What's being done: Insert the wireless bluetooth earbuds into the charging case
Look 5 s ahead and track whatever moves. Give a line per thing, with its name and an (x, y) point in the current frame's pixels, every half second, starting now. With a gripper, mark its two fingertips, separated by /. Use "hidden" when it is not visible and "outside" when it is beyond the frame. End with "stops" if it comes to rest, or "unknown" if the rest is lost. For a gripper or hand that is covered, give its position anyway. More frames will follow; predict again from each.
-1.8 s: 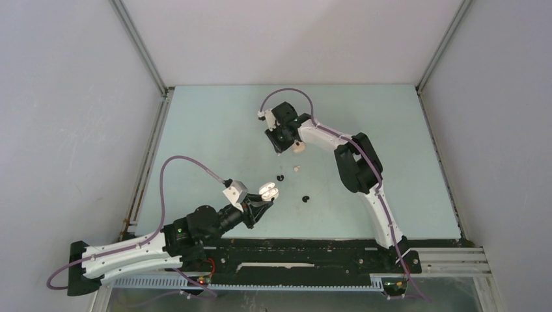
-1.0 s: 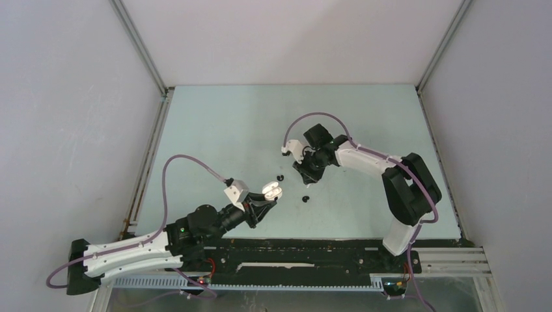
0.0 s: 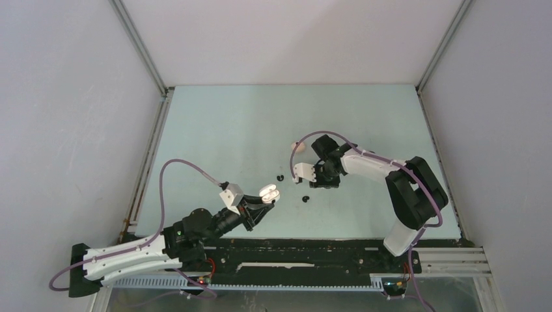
robot's right gripper: (327, 187)/(326, 183) (327, 179)/(329, 172) (320, 176)/(328, 170) (320, 179)/(329, 174) (324, 185)/(332, 178) (329, 190)/(336, 182) (325, 190)/(331, 183) (329, 188)/(334, 184) stops

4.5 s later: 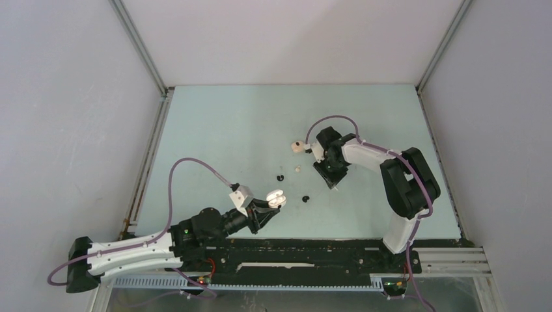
white charging case: (276, 198) (276, 199) (277, 200) (286, 200) (295, 200) (301, 193) (301, 188) stops
white earbud: (335, 187) (335, 185) hidden hidden (306, 181) (299, 186) (297, 184) stops
robot's left gripper: (277, 205)/(279, 208) (277, 206)/(280, 209) (278, 206)/(280, 209) (284, 207)/(286, 210) (296, 205)/(298, 209) (302, 199)/(304, 203) (303, 192)/(305, 196) stops
robot's right gripper: (330, 187)/(334, 184) (331, 187)/(334, 185) (331, 177)/(333, 175) (319, 178)/(320, 175) (304, 183)/(303, 179) (298, 187)/(297, 184) (297, 184)/(296, 181) (295, 189)/(295, 186) stops

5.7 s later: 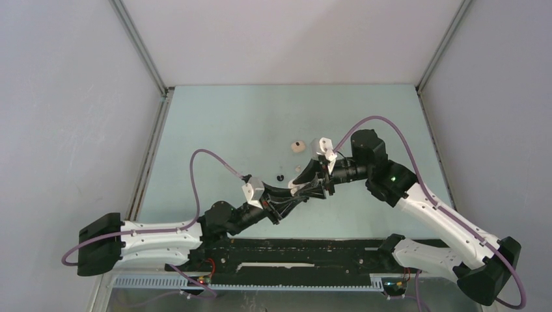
white charging case: (298, 187) (298, 188) (295, 190) (298, 203) (310, 206) (311, 206) (311, 204) (308, 197) (287, 187) (257, 177) (252, 179)
white earbud: (294, 188) (296, 191) (293, 194) (297, 206) (308, 208) hidden hidden hidden hidden hidden hidden
robot's left gripper: (301, 192)/(303, 196) (301, 194)/(303, 198) (296, 197)/(298, 201) (296, 208)/(298, 212) (309, 212)/(310, 217) (309, 209)/(310, 213) (309, 211)/(311, 215) (305, 200)/(308, 204) (284, 186)/(287, 188) (253, 182)/(256, 181) (253, 185)/(256, 184)
robot's right gripper: (293, 193)/(292, 184) (309, 184)/(307, 169) (316, 189)/(317, 174) (318, 204)/(318, 184) (314, 215)/(311, 195) (327, 211)/(325, 187) (317, 217)/(315, 191) (326, 216)/(323, 189) (325, 211)/(325, 185) (324, 206)/(326, 181) (324, 204)/(327, 180)

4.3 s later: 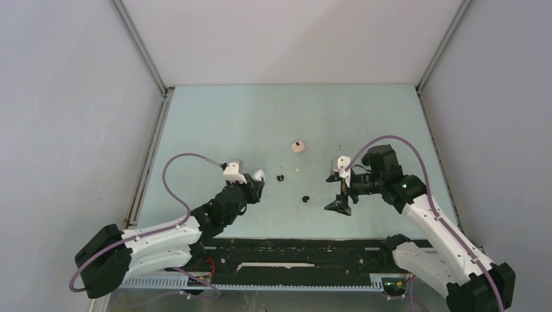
beige charging case: (298, 147) (298, 147) (298, 147) (298, 147) (298, 147) (298, 147) (298, 147) hidden hidden hidden (328, 213)
robot's left gripper: (259, 182)/(262, 182) (252, 182)/(255, 181) (258, 187)/(261, 185) (255, 187)/(261, 183) (252, 188)/(259, 184) (258, 184)/(276, 186) (260, 192)/(277, 197) (262, 190)/(279, 195) (250, 188)/(268, 187) (245, 187)/(263, 186) (241, 187)/(260, 187)
robot's right gripper: (324, 207)/(326, 181) (324, 205)/(327, 180) (324, 204)/(328, 179) (324, 204)/(328, 180) (319, 190)/(328, 171) (295, 157)/(308, 145) (289, 148)/(303, 138) (294, 150)/(303, 143) (326, 190)/(326, 177) (329, 220)/(321, 209) (332, 215)/(324, 195)

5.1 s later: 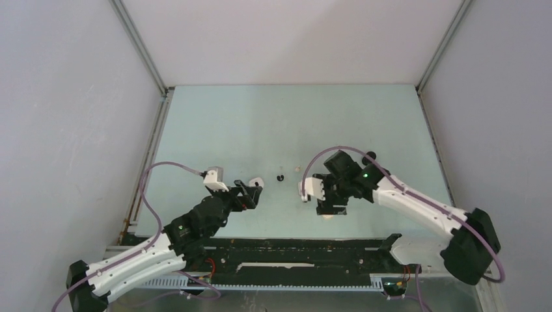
beige charging case: (328, 213) (328, 213) (328, 211) (331, 208) (329, 204) hidden hidden hidden hidden hidden (319, 221)
robot's left gripper: (240, 188)/(260, 187) (243, 193)/(262, 189) (246, 192)/(265, 189) (252, 187)/(271, 185) (257, 186)/(275, 186) (260, 188)/(277, 189) (277, 195)/(291, 198) (309, 197)/(320, 205) (325, 204)/(331, 207) (331, 207)/(333, 209) (318, 224)/(319, 228)
robot's right gripper: (328, 211)/(325, 190) (322, 212)/(329, 200) (322, 216)/(331, 203) (330, 211)/(337, 198) (332, 207)/(335, 191) (330, 210)/(331, 196) (326, 206)/(326, 193) (330, 210)/(331, 197) (331, 209)/(331, 196) (331, 214)/(333, 194) (330, 221)/(329, 203)

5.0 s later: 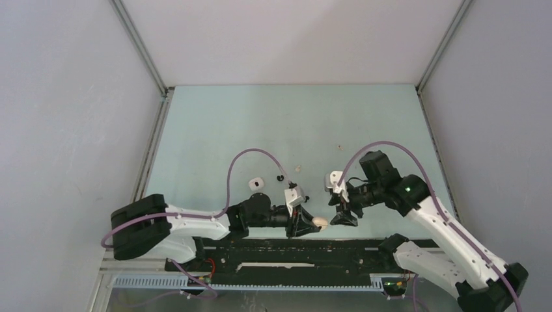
beige charging case: (320, 221) (322, 223) (323, 221) (324, 219) (324, 219) (324, 218) (327, 217) (316, 208) (300, 200) (282, 193) (268, 187)
robot's left gripper: (319, 225)/(320, 228) (320, 222)/(321, 226) (323, 220)/(324, 225) (321, 217)/(324, 229) (323, 218)/(325, 227) (325, 220)/(326, 224) (326, 221)/(327, 225) (316, 215)/(317, 219) (280, 190)/(282, 193) (268, 192)/(270, 194) (269, 193)/(271, 195)
robot's right gripper: (330, 222)/(329, 205) (329, 229)/(326, 214) (327, 224)/(326, 218) (329, 221)/(328, 215) (329, 221)/(328, 216) (329, 222)/(328, 214) (327, 210)/(327, 199) (338, 193)/(339, 183) (322, 167)/(324, 162) (301, 156)/(304, 152) (297, 162)/(299, 156)

